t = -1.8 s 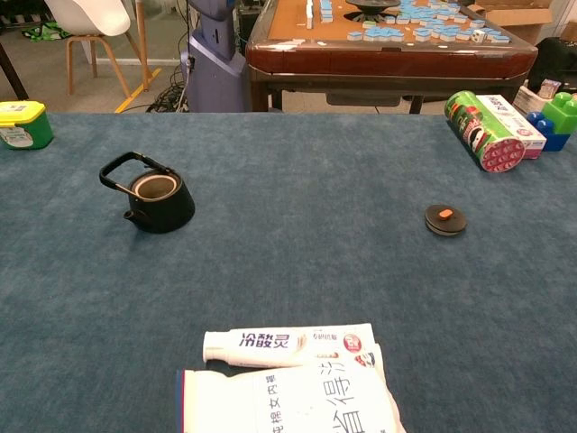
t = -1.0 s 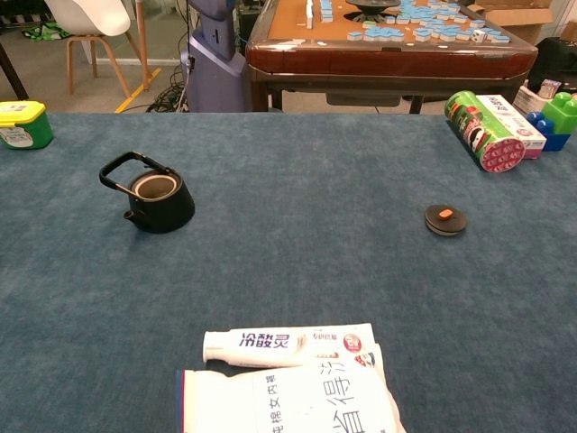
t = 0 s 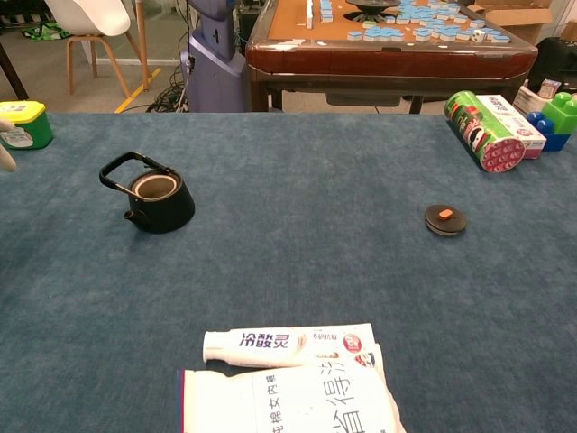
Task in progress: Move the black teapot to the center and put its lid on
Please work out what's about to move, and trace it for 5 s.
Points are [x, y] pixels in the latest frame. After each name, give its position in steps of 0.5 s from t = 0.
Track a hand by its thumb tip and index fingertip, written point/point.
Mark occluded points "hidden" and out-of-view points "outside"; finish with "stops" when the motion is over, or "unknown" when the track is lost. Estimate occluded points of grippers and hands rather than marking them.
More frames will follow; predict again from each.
left robot hand: [0, 189]/[14, 169] [15, 186]/[43, 166] [62, 164]/[70, 161] [81, 166]/[84, 165] [98, 168]/[96, 170] [105, 169]/[100, 174] [108, 169]/[100, 174] [110, 168]/[99, 177] [123, 167]/[108, 174] [139, 173]/[123, 181] [146, 169]/[127, 177]

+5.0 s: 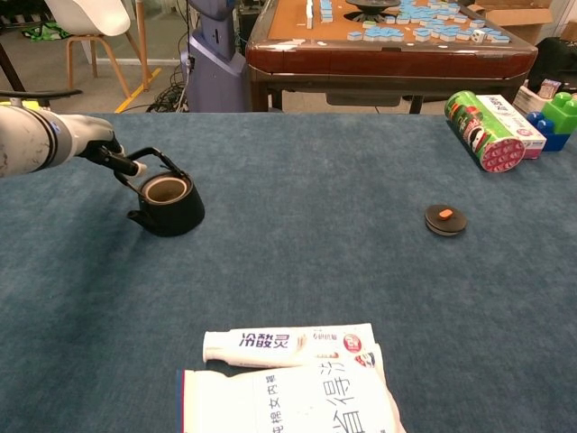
black teapot: [166, 198] [160, 205] [155, 213] [152, 221] [168, 230] [223, 238] [281, 240] [317, 235] [333, 239] [330, 243] [325, 244]
left robot hand: [146, 169]/[127, 177] [128, 180]/[120, 177] [137, 180]/[127, 176] [148, 181]/[137, 176] [173, 190]/[161, 183] [230, 201]/[218, 187] [298, 194]/[286, 180] [339, 193]/[330, 178] [358, 203]/[351, 185] [336, 223]/[334, 200] [299, 252]/[304, 219]

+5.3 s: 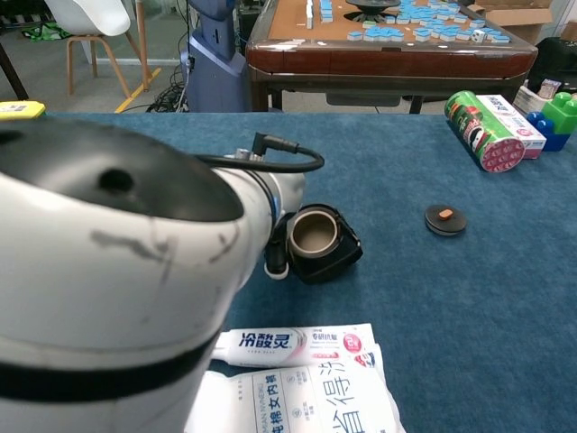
left robot hand: [279, 272]/[288, 230] [278, 271]/[288, 229] [217, 233]/[230, 196] [100, 190]/[122, 154] [33, 176]/[62, 137] outside outside outside outside outside outside
right robot hand: outside outside outside outside outside outside [558, 185]/[516, 136] [534, 193]/[493, 149] [521, 207]/[480, 163] [489, 222]/[452, 181] [473, 230]/[437, 189]

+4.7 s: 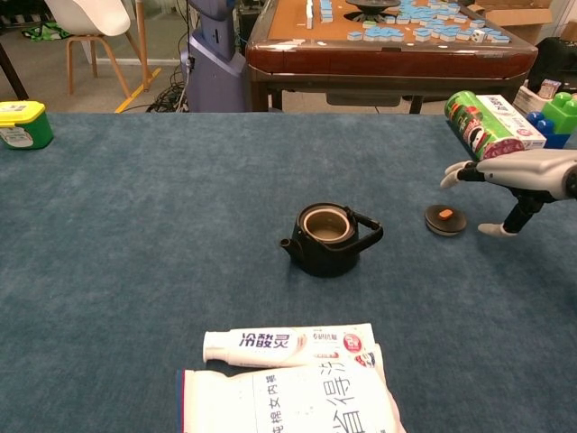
black lid with orange knob: [445, 220] [445, 220] [446, 220] [447, 221] [448, 217] [441, 201] [411, 180] [373, 179] [345, 188] [339, 197] [343, 200]
right robot hand: [480, 227]/[443, 186] [468, 232]/[432, 192] [459, 236]/[426, 200] [457, 237]/[428, 207] [457, 231]/[430, 203] [451, 215]/[422, 187] [423, 196]/[391, 167] [384, 195]/[353, 165] [357, 205]/[325, 174] [350, 215]/[318, 184] [354, 217]/[321, 188]

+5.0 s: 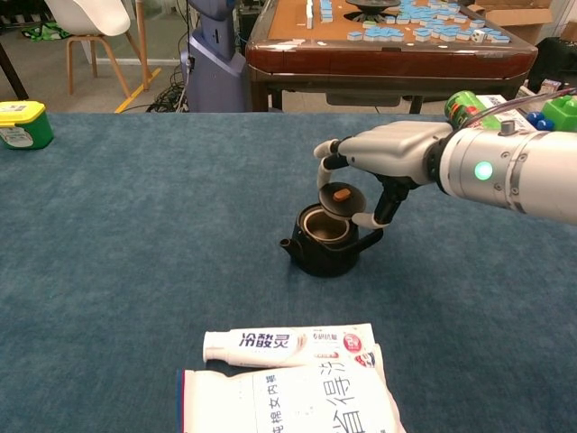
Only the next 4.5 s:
black lid with orange knob: [343, 200] [343, 208] [334, 217] [332, 219] [332, 219] [332, 219] [332, 219] [328, 222] stops
right robot hand: [354, 217]/[321, 188] [353, 227]/[323, 197] [350, 219]/[313, 178] [355, 211]/[317, 165] [386, 219]/[343, 177] [397, 241]/[352, 202] [387, 247]/[345, 209] [389, 254]/[348, 215] [397, 210]/[356, 169] [485, 171]/[434, 124]

